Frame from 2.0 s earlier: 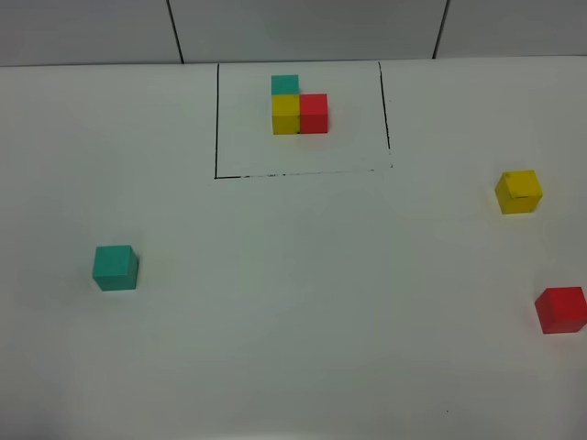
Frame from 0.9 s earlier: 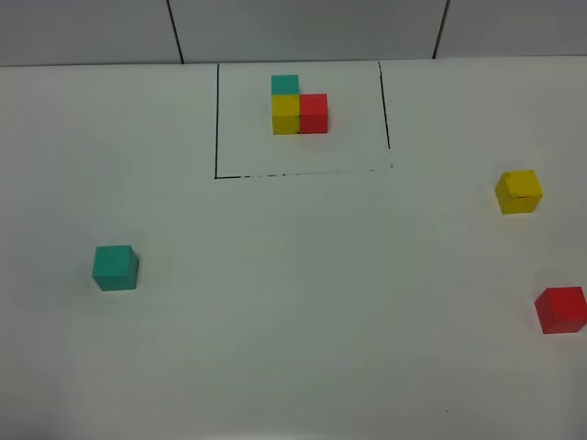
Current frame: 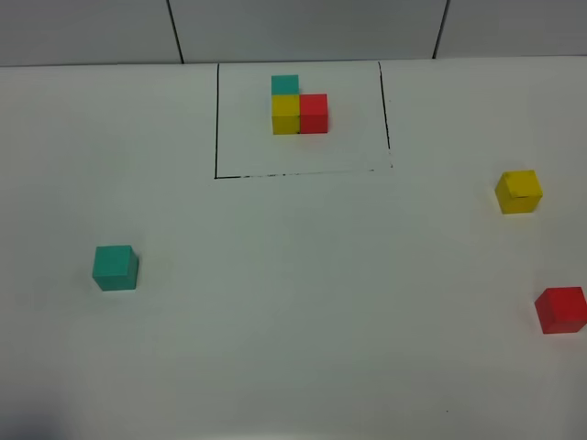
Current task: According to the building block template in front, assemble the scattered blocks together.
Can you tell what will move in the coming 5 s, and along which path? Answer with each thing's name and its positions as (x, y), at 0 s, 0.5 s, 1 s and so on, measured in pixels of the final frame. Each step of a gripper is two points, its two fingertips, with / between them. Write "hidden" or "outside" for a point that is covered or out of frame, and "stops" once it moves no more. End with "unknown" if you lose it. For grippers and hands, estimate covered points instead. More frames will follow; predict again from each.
teal cube: (116, 268) (116, 268) (116, 268) (116, 268) (116, 268) (116, 268) (116, 268) (116, 268) (116, 268) (114, 268) (120, 226)
left gripper: outside outside (0, 275)/(55, 263) (15, 266)/(79, 256) (37, 258)/(108, 252) (54, 253)/(124, 245) (67, 265)/(136, 257) (76, 273)/(142, 265) (81, 275)/(143, 268) (90, 271)/(132, 267) (97, 223)/(138, 227)

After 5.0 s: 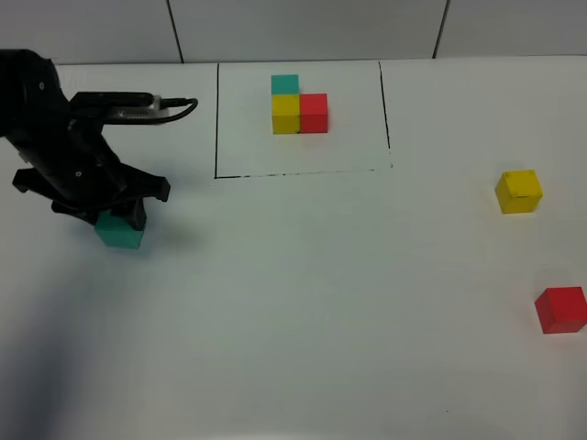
teal cube: (120, 226) (212, 215) (302, 203) (331, 206) (328, 221) stops
left gripper: (97, 223)/(138, 227) (201, 202)/(225, 226) (304, 196)/(312, 228) (331, 195)/(333, 227) (328, 210)/(331, 241) (327, 214)/(328, 245) (329, 206)/(331, 248) (334, 177)/(345, 222) (260, 110)/(296, 147) (117, 64)/(169, 93) (11, 38)/(72, 64)

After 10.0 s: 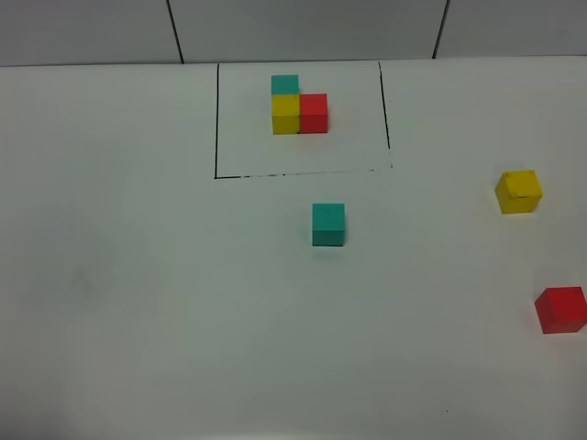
yellow cube: (518, 192) (518, 192) (518, 192) (518, 192) (518, 192) (518, 192) (523, 193) (528, 194) (497, 208) (428, 237) (359, 266)
right gripper: outside outside outside (541, 232)/(585, 220) (503, 203)/(578, 190) (484, 191)/(560, 175) (494, 198)/(555, 186) (508, 207)/(553, 200) (481, 225)/(518, 222) (410, 254)/(448, 252) (340, 282)/(379, 282)

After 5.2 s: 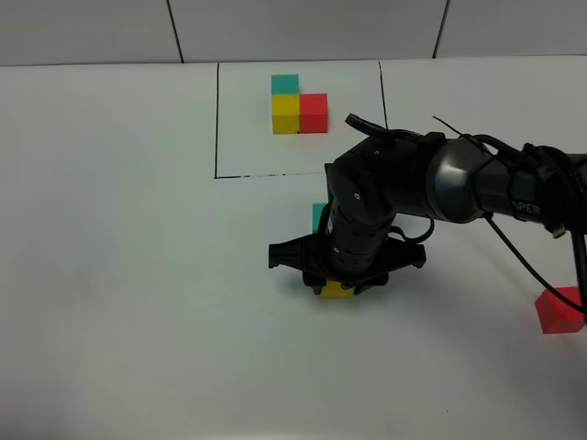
yellow cube: (337, 275) (327, 265) (326, 262) (328, 261) (329, 258) (330, 254) (330, 254) (330, 254) (336, 253) stops
right gripper: (317, 291)/(357, 291) (307, 282)/(346, 283) (306, 280)/(345, 281) (309, 278)/(346, 279) (310, 275)/(347, 276) (311, 272)/(349, 273) (311, 272)/(349, 273) (311, 272)/(349, 273) (313, 272)/(358, 270) (305, 258)/(377, 253) (370, 246)/(454, 229)

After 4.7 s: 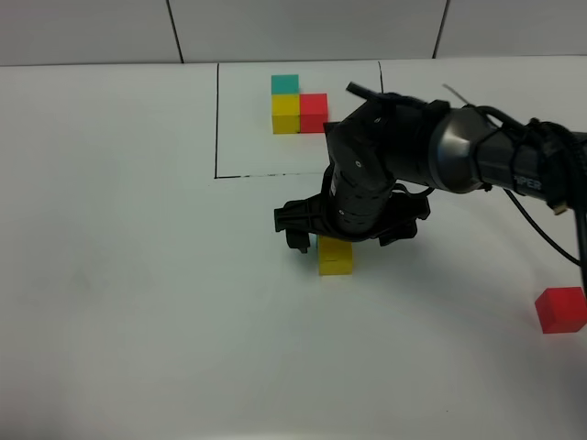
red cube: (561, 310) (561, 310) (561, 310) (561, 310) (561, 310) (562, 310) (547, 304) (478, 279) (410, 254) (386, 251) (384, 252)
right gripper: (304, 251)/(383, 244) (408, 245)/(493, 223) (511, 293)/(564, 282) (538, 313)/(585, 305) (531, 323)/(585, 315) (537, 329)/(585, 324) (531, 326)/(567, 320) (475, 299)/(493, 283) (419, 273)/(418, 246) (396, 272)/(391, 240) (394, 274)/(389, 241)

